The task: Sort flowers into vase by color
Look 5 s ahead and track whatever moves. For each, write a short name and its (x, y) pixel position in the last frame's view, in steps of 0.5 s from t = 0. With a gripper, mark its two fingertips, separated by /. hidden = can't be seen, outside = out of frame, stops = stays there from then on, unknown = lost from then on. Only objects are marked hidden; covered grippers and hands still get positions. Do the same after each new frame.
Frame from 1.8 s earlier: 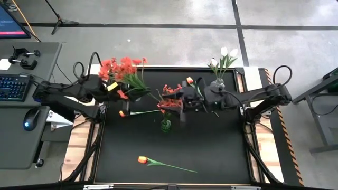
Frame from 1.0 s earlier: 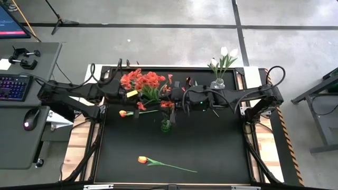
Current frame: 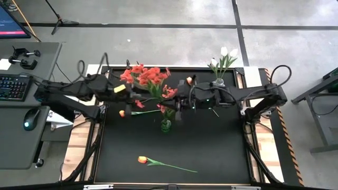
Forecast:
red flower bunch with side sprig: (148, 86) (152, 107) (157, 127) (156, 131) (151, 123) (149, 118) (149, 114) (149, 111) (150, 109) (151, 107) (151, 106)
red flower bunch: (171, 102) (171, 102) (171, 102) (170, 101) (168, 99) (167, 98) (167, 97) (166, 97) (166, 98) (167, 98) (169, 98)
left gripper: (149, 99)/(147, 86) (146, 99)/(144, 89) (142, 99)/(140, 92) (140, 99)/(139, 92) (140, 98)/(139, 91) (140, 98)/(139, 91) (140, 98)/(139, 91) (141, 100)/(139, 93) (141, 111)/(140, 104) (149, 115)/(148, 107) (156, 114)/(154, 106)
right gripper: (161, 103)/(161, 100) (163, 117)/(164, 115) (166, 132)/(166, 129) (165, 132)/(165, 130) (162, 124)/(162, 121) (161, 120)/(162, 117) (161, 118)/(162, 115) stops

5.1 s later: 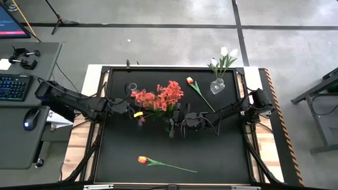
red flower bunch with side sprig: (152, 106) (152, 108) (152, 111) (152, 111) (156, 112) (162, 113) stops
left gripper: (158, 113)/(156, 106) (157, 113)/(155, 105) (157, 113)/(155, 105) (157, 112)/(155, 104) (163, 112)/(161, 104) (171, 111)/(169, 105) (173, 108)/(172, 104) stops
right gripper: (161, 117)/(162, 115) (162, 121)/(163, 118) (163, 124)/(164, 121) (165, 127)/(167, 115) (171, 121)/(174, 110) (177, 117)/(179, 108) (176, 124)/(178, 114) (172, 135)/(173, 124) (170, 134)/(171, 123) (163, 134)/(163, 123) (164, 128)/(165, 120)

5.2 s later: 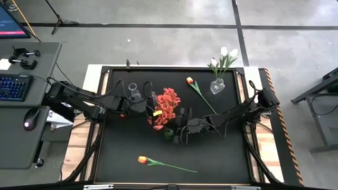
red flower bunch with side sprig: (163, 113) (162, 120) (153, 125) (152, 125) (152, 124) (152, 124) (152, 124) (151, 124) (151, 118) (151, 113) (152, 112)
red flower bunch: (169, 103) (166, 99) (164, 97) (164, 97) (164, 97) (164, 97) (164, 97) (164, 97) (168, 101) stops
green glass vase: (168, 132) (168, 129) (170, 124) (170, 124) (170, 124) (170, 124) (170, 124) (170, 124) (170, 130) stops
left gripper: (172, 109)/(171, 106) (167, 108)/(166, 104) (163, 105)/(161, 100) (162, 102)/(160, 98) (161, 100)/(160, 96) (161, 100)/(160, 96) (161, 100)/(160, 96) (161, 100)/(160, 96) (159, 100)/(158, 93) (152, 95)/(150, 87) (146, 92)/(143, 83)

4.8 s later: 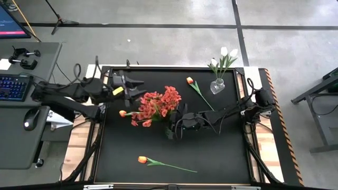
red flower bunch with side sprig: (152, 111) (153, 112) (162, 109) (163, 110) (163, 112) (164, 112) (162, 112) (160, 114) (159, 115) (157, 115) (155, 116)
left gripper: (147, 91)/(144, 82) (144, 92)/(142, 83) (145, 91)/(142, 83) (145, 91)/(142, 82) (146, 92)/(143, 83) (146, 92)/(143, 83) (146, 92)/(143, 83) (146, 92)/(143, 83) (146, 92)/(143, 83) (141, 91)/(138, 82) (135, 89)/(132, 81)
right gripper: (162, 121)/(163, 118) (163, 123)/(164, 120) (169, 122)/(169, 120) (170, 123)/(171, 120) (170, 123)/(171, 120) (170, 123)/(171, 120) (169, 123)/(169, 120) (167, 124)/(168, 121) (166, 127)/(169, 119) (172, 131)/(175, 120) (179, 134)/(183, 122)

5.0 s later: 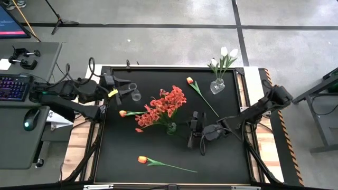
red flower bunch with side sprig: (155, 116) (155, 116) (156, 117) (158, 118) (159, 117) (159, 116) (160, 114) (161, 113) (162, 114) (158, 117) (156, 116)
left gripper: (135, 89)/(132, 81) (140, 127)/(141, 117) (151, 126)/(151, 116) (162, 126)/(161, 115) (169, 125)/(168, 114) (170, 123)/(169, 113) (171, 122)/(170, 112) (171, 122)/(170, 112) (169, 122)/(167, 112) (160, 119)/(158, 110) (154, 119)/(152, 110)
right gripper: (179, 134)/(183, 122) (183, 139)/(183, 129) (180, 137)/(181, 127) (178, 134)/(179, 125) (175, 132)/(176, 123) (172, 132)/(173, 122) (168, 131)/(170, 120) (168, 129)/(171, 119) (170, 133)/(173, 123) (170, 133)/(174, 123) (170, 129)/(173, 121)

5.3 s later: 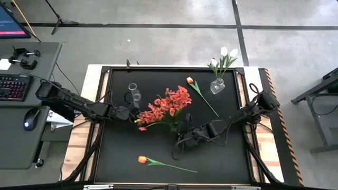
red flower bunch with side sprig: (156, 115) (156, 115) (158, 114) (162, 112) (161, 113) (160, 114) stops
red flower bunch: (177, 103) (177, 103) (177, 103) (179, 105) (179, 107) (179, 109) stops
left gripper: (154, 119)/(152, 110) (154, 119)/(152, 110) (154, 119)/(152, 110) (154, 119)/(152, 110) (154, 119)/(152, 110) (154, 118)/(152, 109) (152, 117)/(149, 108) (143, 109)/(140, 101) (144, 111)/(142, 103) (140, 114)/(139, 105) (144, 118)/(146, 108)
right gripper: (171, 128)/(173, 122) (168, 124)/(170, 121) (168, 124)/(170, 121) (170, 125)/(172, 122) (170, 127)/(172, 123) (170, 129)/(172, 125) (171, 131)/(174, 124) (176, 132)/(179, 120) (182, 121)/(184, 112) (186, 117)/(189, 107) (186, 117)/(189, 108)

